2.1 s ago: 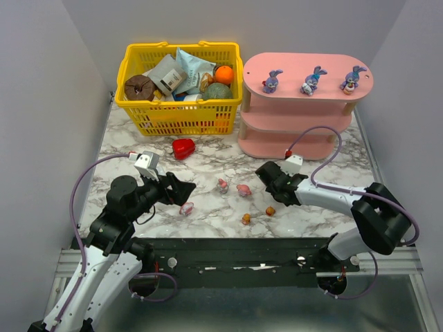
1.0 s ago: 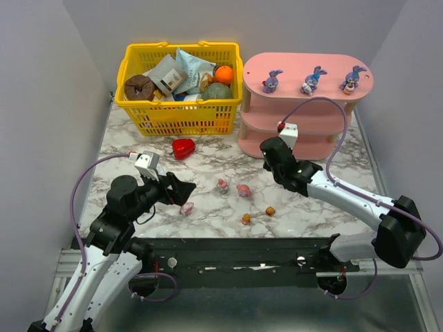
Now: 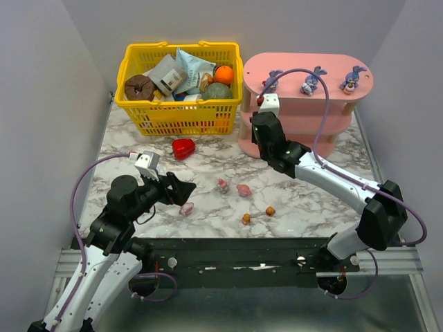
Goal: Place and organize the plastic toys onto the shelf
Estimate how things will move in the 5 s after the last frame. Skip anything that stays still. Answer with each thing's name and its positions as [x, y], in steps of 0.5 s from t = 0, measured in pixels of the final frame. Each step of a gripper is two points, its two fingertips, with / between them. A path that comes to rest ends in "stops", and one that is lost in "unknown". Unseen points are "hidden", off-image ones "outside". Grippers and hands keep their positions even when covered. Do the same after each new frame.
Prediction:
robot's right gripper: [256, 125]/[260, 125] [255, 123]/[259, 123] [255, 120]/[258, 120] [254, 118]/[261, 118] [256, 116]/[262, 116] [253, 118]/[268, 118] [254, 120]/[273, 119] [261, 139]/[280, 136] [262, 196]/[274, 196] [239, 223]/[257, 222] [241, 221]/[257, 224]

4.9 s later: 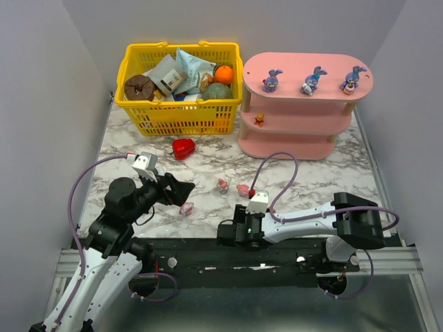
robot's right gripper: [239, 221]/[257, 224] [241, 219]/[253, 222] [243, 216]/[252, 218] [244, 212]/[250, 213] [267, 171]/[273, 171] [279, 132]/[285, 132] [289, 122]/[295, 122] [288, 124]/[294, 124] [288, 122]/[293, 121] [288, 118]/[294, 118] [293, 119]/[299, 119]

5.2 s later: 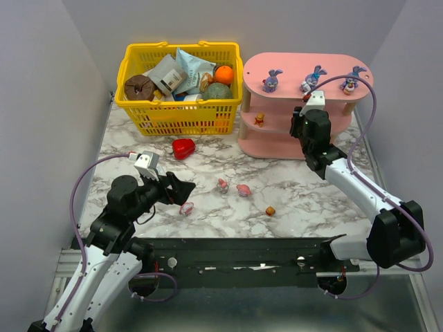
robot's right gripper: [295, 119]/[300, 119] [291, 122]/[303, 122] [290, 127]/[308, 127] [283, 157]/[295, 157] [283, 198]/[283, 198] [275, 204]/[275, 204] [274, 212]/[274, 212] [275, 202]/[285, 205] [258, 214]/[271, 211] [257, 217]/[270, 214] [252, 218]/[267, 219]

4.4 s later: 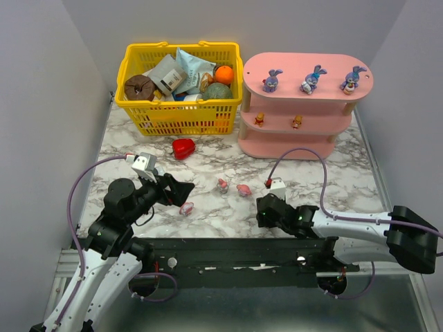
robot's right gripper: [257, 216]/[270, 214] [252, 217]/[267, 217] [256, 215]/[269, 218] [259, 213]/[266, 214] [269, 193]/[276, 195] [308, 150]/[315, 152] [325, 135]/[333, 137] [327, 131]/[334, 133] [329, 127]/[336, 129] stops

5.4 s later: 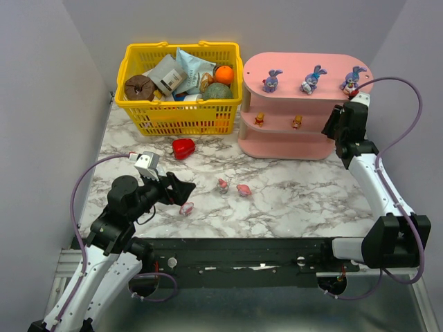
robot's left gripper: [175, 179]/[195, 184] [175, 179]/[195, 184] [175, 179]/[195, 184] [175, 179]/[195, 184] [175, 179]/[195, 184] [175, 179]/[194, 184] [181, 174]/[200, 177] [204, 187]/[225, 189] [206, 181]/[227, 183] [206, 179]/[228, 182] [204, 178]/[225, 180]
robot's right gripper: [328, 125]/[336, 127] [327, 124]/[336, 126] [327, 123]/[336, 126] [329, 123]/[335, 124] [324, 124]/[338, 128] [314, 131]/[331, 134] [255, 184]/[272, 179] [241, 193]/[259, 193] [243, 191]/[260, 192] [248, 188]/[267, 189] [236, 188]/[257, 188]

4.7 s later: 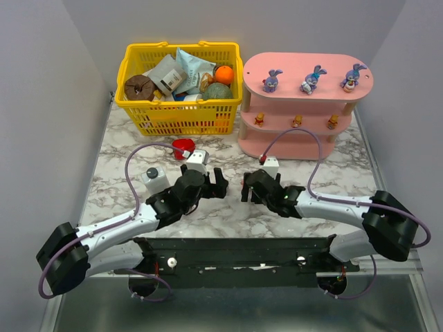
robot's right gripper: [243, 191]/[263, 191] [233, 183]/[254, 183] [238, 183]/[258, 184] [238, 184]/[257, 182] [241, 181]/[256, 179] [253, 156]/[268, 156] [249, 148]/[264, 149] [249, 149]/[264, 151] [250, 151]/[264, 154] [250, 148]/[265, 151] [250, 144]/[266, 148]

